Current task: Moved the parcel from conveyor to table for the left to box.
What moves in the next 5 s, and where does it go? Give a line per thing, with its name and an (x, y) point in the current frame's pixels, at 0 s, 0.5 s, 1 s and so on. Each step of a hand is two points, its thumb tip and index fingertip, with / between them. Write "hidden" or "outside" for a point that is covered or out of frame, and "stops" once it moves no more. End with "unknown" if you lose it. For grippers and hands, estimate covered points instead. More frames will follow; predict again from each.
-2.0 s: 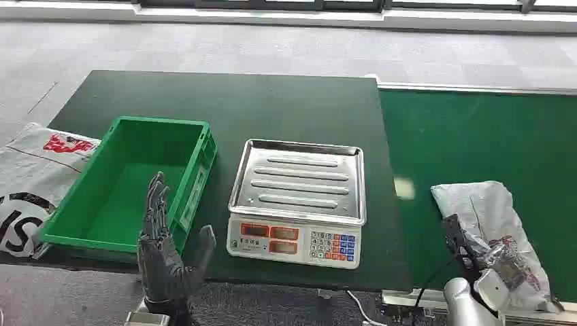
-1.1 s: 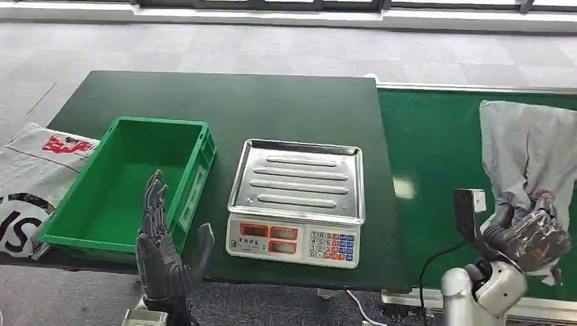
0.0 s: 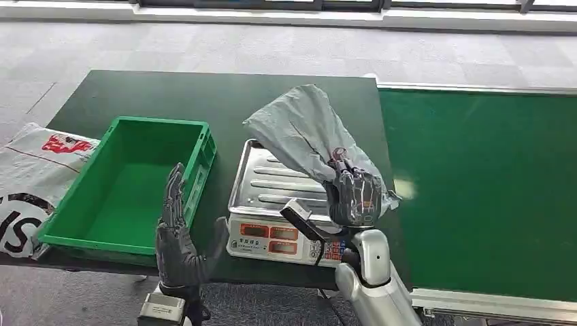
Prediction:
grey plastic parcel: (317, 151) (317, 178) (319, 181) (320, 185) stops
left robot hand: (222, 219)/(183, 179) (227, 219)/(190, 177) (229, 218)/(192, 175) (237, 216)/(202, 171) (256, 213)/(231, 168) (282, 201)/(280, 164) (300, 189)/(322, 162) (306, 188)/(331, 167) (297, 193)/(324, 169) (278, 184)/(301, 155) (270, 197)/(289, 169)
right robot hand: (328, 178)/(338, 159) (320, 194)/(339, 142) (323, 188)/(354, 137) (356, 172)/(424, 135) (416, 164)/(505, 165) (486, 165)/(565, 230) (526, 161)/(576, 243) (539, 162)/(576, 245) (545, 163)/(576, 245) (536, 160)/(576, 243) (530, 160)/(576, 241)

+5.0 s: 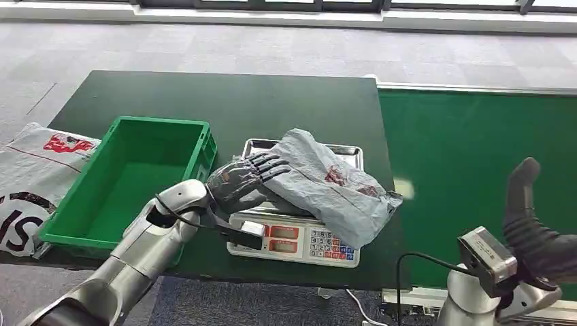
grey plastic parcel: (324, 186) (324, 186) (324, 186) (324, 186) (326, 186) (327, 185) (323, 187) (318, 189) (316, 168) (293, 113) (219, 77)
left robot hand: (270, 197)/(289, 169) (274, 207)/(297, 183) (290, 212)/(315, 187) (313, 217)/(340, 195) (320, 218)/(344, 200) (330, 218)/(351, 201) (332, 217)/(348, 204) (330, 212)/(340, 203) (324, 187)/(332, 177) (290, 136)/(295, 124) (223, 106)/(223, 90)
right robot hand: (530, 160)/(576, 241) (529, 161)/(576, 241) (527, 160)/(576, 239) (525, 158)/(576, 237) (530, 160)/(576, 239) (535, 161)/(576, 241) (537, 161)/(576, 241) (539, 162)/(576, 242) (547, 165)/(576, 246) (557, 168)/(576, 250) (559, 168)/(576, 251)

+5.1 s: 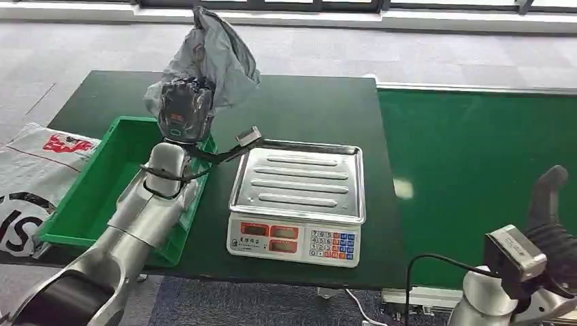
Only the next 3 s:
grey plastic parcel: (204, 69) (155, 93) (155, 126) (156, 143) (157, 157) (158, 172) (159, 175)
left robot hand: (210, 100)/(209, 83) (169, 110)/(166, 94) (175, 131)/(171, 117) (170, 138)/(162, 122) (153, 138)/(132, 112) (137, 137)/(102, 101) (112, 149)/(83, 111)
right robot hand: (559, 168)/(576, 251) (565, 170)/(576, 254) (572, 173)/(576, 258) (567, 172)/(576, 256) (552, 170)/(576, 252) (538, 168)/(576, 248) (529, 167)/(576, 246)

